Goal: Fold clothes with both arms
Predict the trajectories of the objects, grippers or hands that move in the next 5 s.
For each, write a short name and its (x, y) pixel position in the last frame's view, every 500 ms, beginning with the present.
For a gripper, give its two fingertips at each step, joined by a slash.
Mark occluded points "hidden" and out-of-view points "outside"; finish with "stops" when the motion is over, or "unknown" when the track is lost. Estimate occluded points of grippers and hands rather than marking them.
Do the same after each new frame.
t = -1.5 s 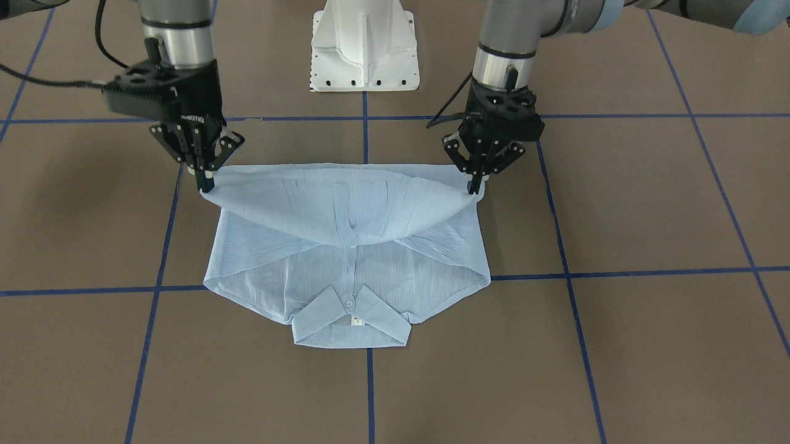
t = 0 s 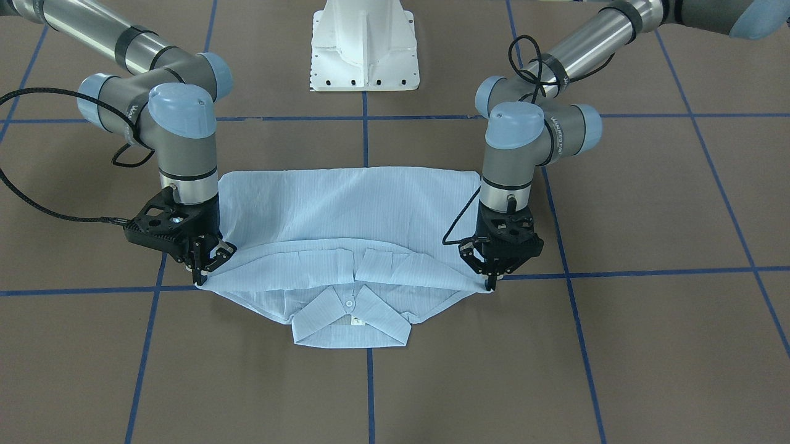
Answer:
light blue shirt: (348, 248) (350, 249) (351, 250) (352, 250) (352, 250) (354, 250) (355, 250) (419, 264) (446, 283) (464, 303) (467, 306)
robot's left gripper: (490, 288)/(490, 288) (505, 297)/(505, 297) (513, 286)/(481, 281) (512, 226)/(471, 214) (489, 193)/(452, 182) (472, 188)/(452, 183) (474, 183)/(474, 183) (564, 259)/(563, 259) (587, 367)/(586, 367) (619, 402)/(601, 398) (652, 381)/(594, 364)
robot's right gripper: (201, 282)/(201, 282) (202, 281)/(201, 281) (206, 282)/(183, 276) (211, 274)/(162, 265) (210, 273)/(161, 264) (209, 274)/(160, 264) (211, 273)/(162, 264) (234, 259)/(185, 251) (253, 249)/(205, 242) (272, 261)/(225, 252) (337, 288)/(298, 269)

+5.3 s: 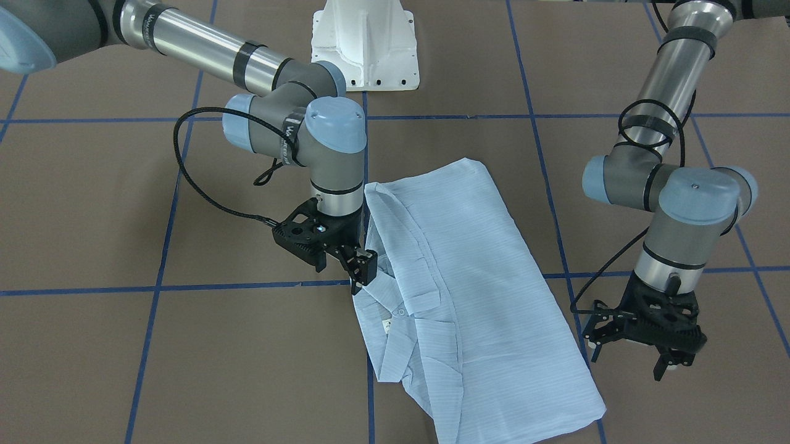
light blue shirt: (467, 306) (467, 306) (467, 306) (467, 306) (431, 295) (395, 284) stops
robot's right gripper: (355, 291)/(322, 271) (368, 290)/(342, 273) (372, 285)/(348, 270) (364, 278)/(363, 278) (338, 255)/(337, 255) (296, 228)/(295, 228) (307, 231)/(282, 225) (358, 200)/(314, 196) (372, 192)/(336, 191) (368, 187)/(341, 188) (362, 185)/(345, 186)

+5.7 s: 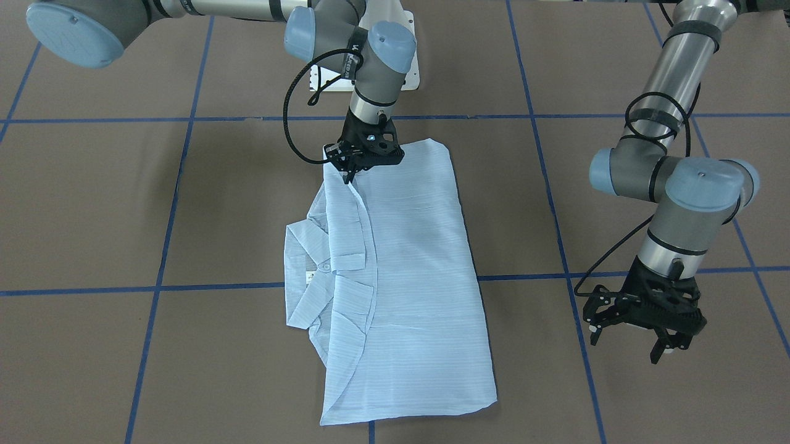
robot's left gripper: (650, 359)/(595, 342) (650, 357)/(595, 340) (650, 355)/(595, 338) (650, 355)/(595, 338) (651, 354)/(596, 337) (650, 354)/(596, 337) (650, 354)/(596, 337) (604, 324)/(555, 307) (504, 225)/(462, 209) (452, 165)/(414, 153) (450, 160)/(416, 155)
robot's right gripper: (346, 182)/(345, 182) (291, 180)/(290, 180) (289, 188)/(265, 186) (326, 216)/(280, 215) (333, 235)/(289, 232) (324, 238)/(281, 236) (261, 264)/(212, 261) (207, 253)/(150, 253) (224, 233)/(175, 233) (236, 221)/(195, 219) (241, 217)/(201, 215)

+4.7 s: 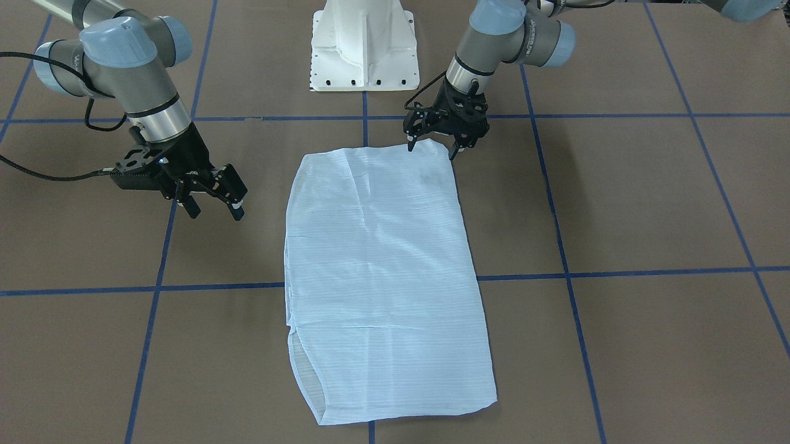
robot's left gripper: (449, 159)/(411, 150) (451, 162)/(418, 157) (453, 163)/(422, 159) (453, 161)/(425, 157) (440, 160)/(435, 159) stops
robot's right gripper: (239, 218)/(199, 216) (242, 217)/(202, 215) (244, 216)/(204, 214) (245, 215)/(205, 214) (246, 215)/(206, 213) (273, 194)/(238, 188) (326, 158)/(304, 147) (348, 150)/(330, 138) (355, 156)/(337, 144) (357, 161)/(340, 149) (356, 163)/(340, 151)

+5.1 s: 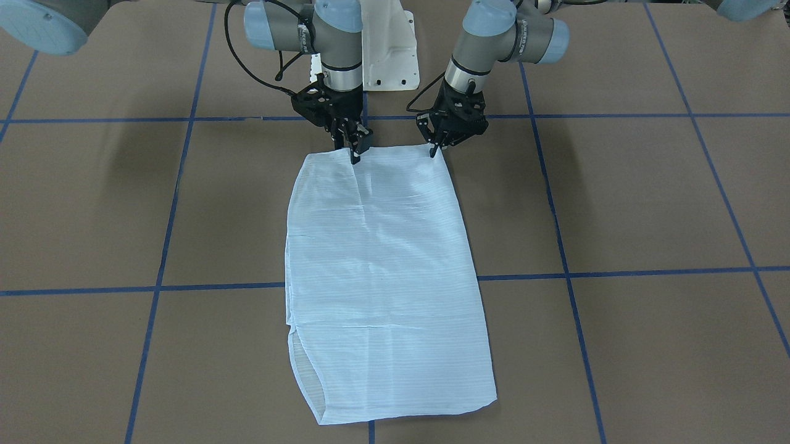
light blue shirt: (386, 286) (386, 286) (384, 251) (382, 211) (383, 182) (389, 178) (393, 196) (397, 215) (401, 222) stops
robot's left gripper: (434, 156)/(433, 156) (434, 156)/(433, 156) (428, 152)/(428, 152) (418, 107)/(417, 107) (419, 41)/(418, 40) (427, 79)/(426, 79) (455, 141)/(454, 141) (469, 205)/(468, 205) (476, 232)/(476, 232) (480, 238)/(480, 238) (497, 243)/(468, 240)
robot's right gripper: (356, 163)/(340, 152) (349, 161)/(348, 160) (348, 158)/(347, 158) (331, 111)/(331, 111) (320, 65)/(320, 65) (343, 104)/(343, 103) (360, 156)/(360, 156) (372, 199)/(372, 199) (378, 231)/(378, 231) (376, 242)/(376, 242) (394, 256)/(368, 249)

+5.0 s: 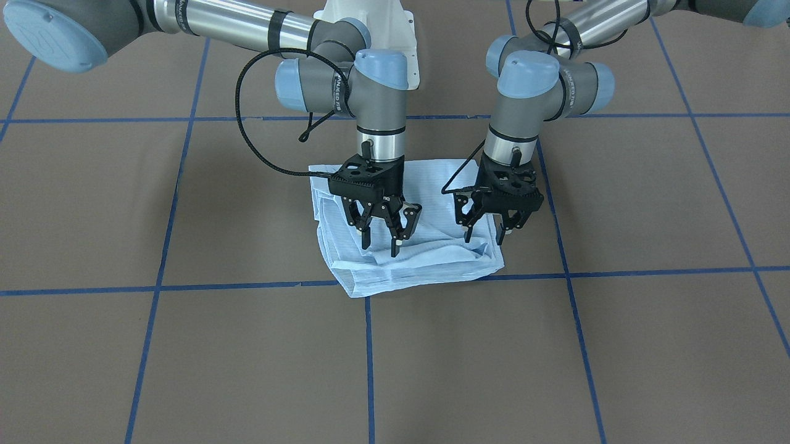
robot's left gripper: (497, 243)/(469, 241) (504, 238)/(459, 232) (501, 243)/(458, 238) (520, 272)/(475, 270) (559, 309)/(510, 305) (565, 299)/(516, 284) (568, 292)/(519, 277) stops
robot's right gripper: (393, 256)/(368, 249) (402, 254)/(357, 244) (391, 256)/(347, 246) (391, 256)/(346, 246) (391, 256)/(346, 246) (370, 219)/(327, 211) (363, 169)/(323, 164) (363, 183)/(324, 180) stops

